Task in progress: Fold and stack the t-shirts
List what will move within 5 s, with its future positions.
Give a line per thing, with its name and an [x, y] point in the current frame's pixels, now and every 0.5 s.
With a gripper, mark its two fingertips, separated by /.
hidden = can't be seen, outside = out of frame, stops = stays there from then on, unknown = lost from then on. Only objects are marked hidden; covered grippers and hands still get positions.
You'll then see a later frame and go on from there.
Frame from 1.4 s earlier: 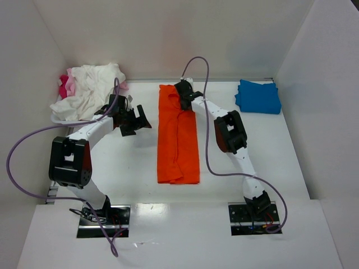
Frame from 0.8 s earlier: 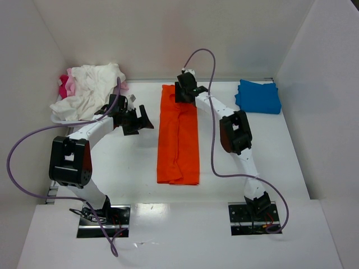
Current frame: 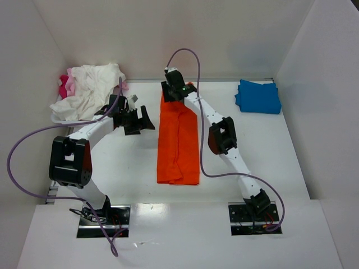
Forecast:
robot's right gripper: [165, 99]/[173, 97] [168, 101]/[175, 99] [174, 100]/[174, 100] [186, 103]/[186, 103] [193, 104]/[193, 104] [193, 92]/[197, 92] [196, 94]/[202, 94] [189, 95]/[196, 96] [192, 95]/[194, 96] [197, 99]/[201, 99] [201, 96]/[207, 98]

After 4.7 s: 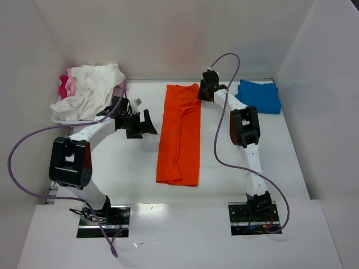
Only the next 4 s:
robot's right gripper: [199, 98]/[203, 99] [198, 93]/[205, 95] [191, 97]/[197, 99] [190, 107]/[195, 108] [188, 104]/[193, 105] [190, 103]/[195, 105] [190, 105]/[196, 107] [189, 107]/[197, 109] [187, 107]/[193, 109]

